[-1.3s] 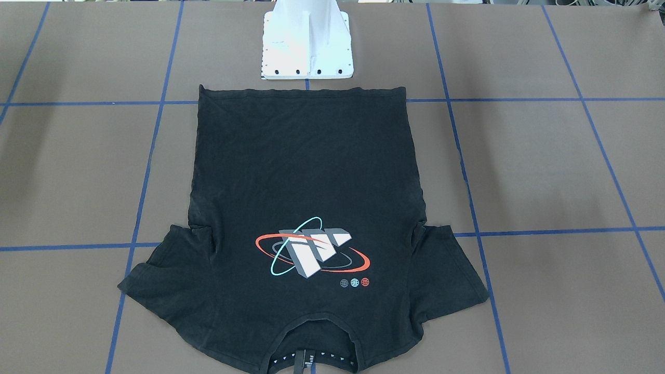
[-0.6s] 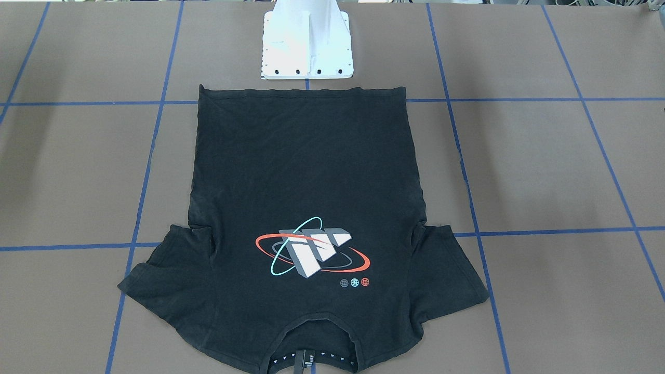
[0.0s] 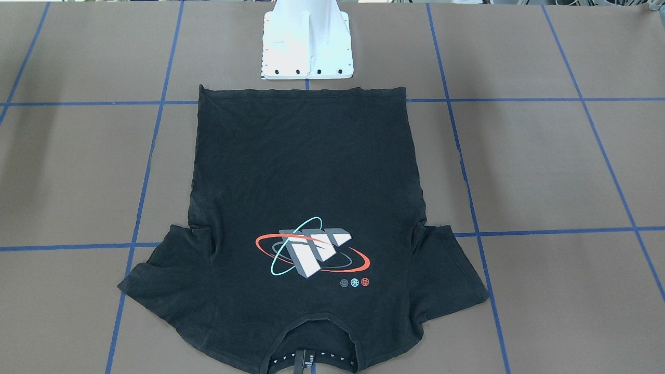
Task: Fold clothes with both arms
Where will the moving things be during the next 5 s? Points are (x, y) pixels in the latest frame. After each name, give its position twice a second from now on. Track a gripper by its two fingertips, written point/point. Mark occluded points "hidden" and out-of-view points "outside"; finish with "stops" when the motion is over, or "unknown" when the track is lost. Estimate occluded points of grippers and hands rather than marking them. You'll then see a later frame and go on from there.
robot's right gripper: outside outside outside (44, 233)/outside (112, 273)/(69, 284) (141, 278)/(103, 286) (145, 281)/(113, 286) (142, 283)/(119, 287) (131, 286)/(131, 286) (132, 287)/(132, 287) (141, 283)/(121, 287)

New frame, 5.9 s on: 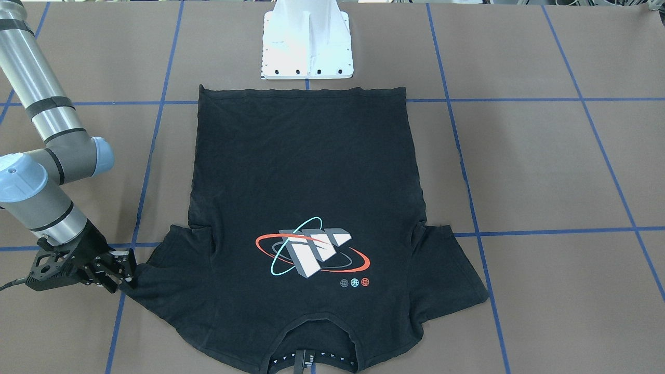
robot's left gripper: outside outside outside outside outside outside outside outside/(637, 184) (596, 258)/(546, 240) (543, 293)/(499, 283) (512, 302)/(474, 299)
robot's right gripper: (136, 286)/(117, 290) (133, 288)/(121, 290) (128, 290)/(128, 290) (145, 280)/(144, 280) (225, 284)/(224, 284) (262, 282)/(262, 282) (278, 275)/(260, 274) (253, 267)/(208, 267) (140, 236)/(90, 243) (39, 215)/outside (8, 206)/outside

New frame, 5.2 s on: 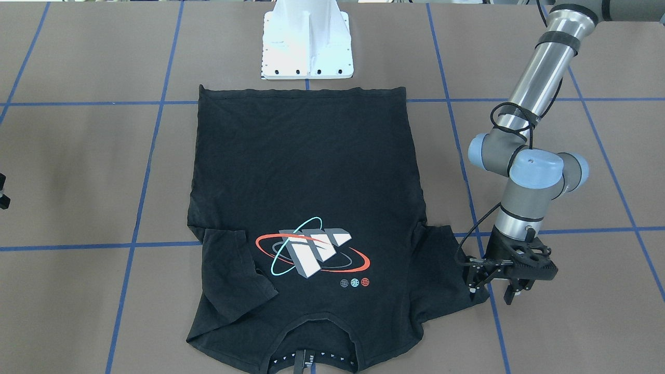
robot's left gripper: (507, 302)/(472, 299) (495, 301)/(470, 299) (494, 300)/(474, 299) (493, 301)/(476, 299) (485, 300)/(483, 300) (483, 300)/(483, 300) (469, 289)/(469, 289) (424, 262)/(423, 262) (374, 263)/(374, 263) (357, 272)/(357, 272) (372, 265)/(349, 264)

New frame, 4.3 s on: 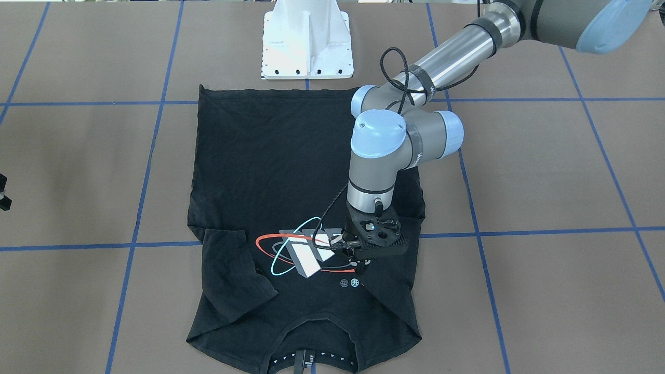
robot's left gripper: (359, 271)/(359, 271) (363, 271)/(350, 272) (398, 235)/(357, 229) (400, 166)/(361, 153) (398, 124)/(363, 112) (403, 100)/(373, 92) (415, 96)/(386, 91) (413, 98)/(386, 93) (404, 97)/(391, 95) stops
robot's right gripper: (8, 208)/outside (10, 208)/outside (49, 196)/outside (146, 150)/(104, 156) (196, 109)/(159, 112) (215, 90)/(181, 92) stops

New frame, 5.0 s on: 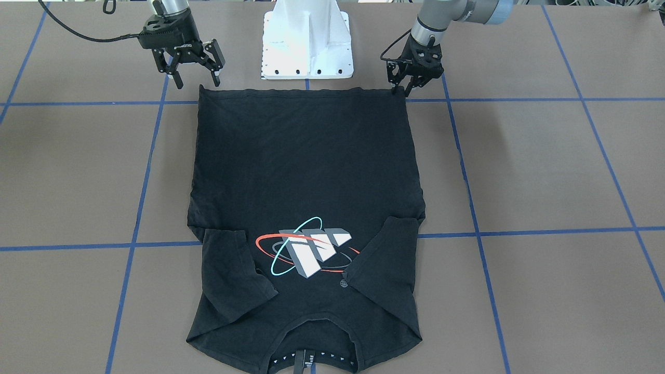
robot's left gripper: (405, 96)/(393, 94) (399, 96)/(398, 95) (397, 94)/(397, 94) (395, 92)/(395, 92) (394, 91)/(394, 91) (394, 91)/(394, 91) (394, 91)/(393, 91) (394, 91)/(393, 91) (392, 90)/(392, 90) (389, 75)/(389, 74) (399, 57)/(399, 57)
robot's right gripper: (217, 86)/(183, 89) (217, 86)/(183, 88) (215, 85)/(182, 87) (214, 90)/(183, 91) (211, 92)/(192, 93) (209, 94)/(195, 94) (207, 93)/(198, 94) (207, 93)/(199, 93) (204, 92)/(203, 92) (205, 90)/(204, 90) (192, 86)/(191, 86)

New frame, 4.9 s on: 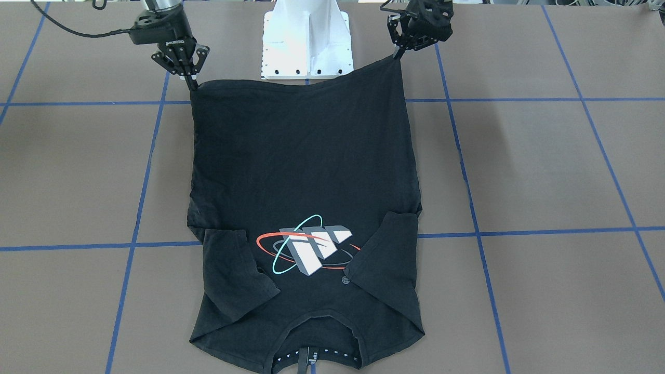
black printed T-shirt: (306, 220) (310, 201) (313, 181) (315, 180) (316, 198) (316, 211) (316, 225) (317, 233) (319, 237) stops
robot's left gripper: (396, 59)/(396, 59) (403, 49)/(403, 49) (404, 17)/(404, 17) (400, 35)/(399, 35) (397, 108)/(397, 108) (426, 147)/(426, 147) (437, 186)/(437, 186) (449, 228)/(448, 228) (444, 270)/(444, 270) (452, 289)/(452, 289) (453, 291)/(453, 291)
robot's right gripper: (195, 89)/(194, 89) (194, 63)/(193, 64) (211, 32)/(210, 32) (212, 37)/(211, 37) (222, 96)/(221, 96) (197, 140)/(196, 140) (188, 187)/(187, 187) (190, 239)/(189, 239) (197, 271)/(196, 270) (193, 283)/(191, 283) (190, 290)/(189, 290)

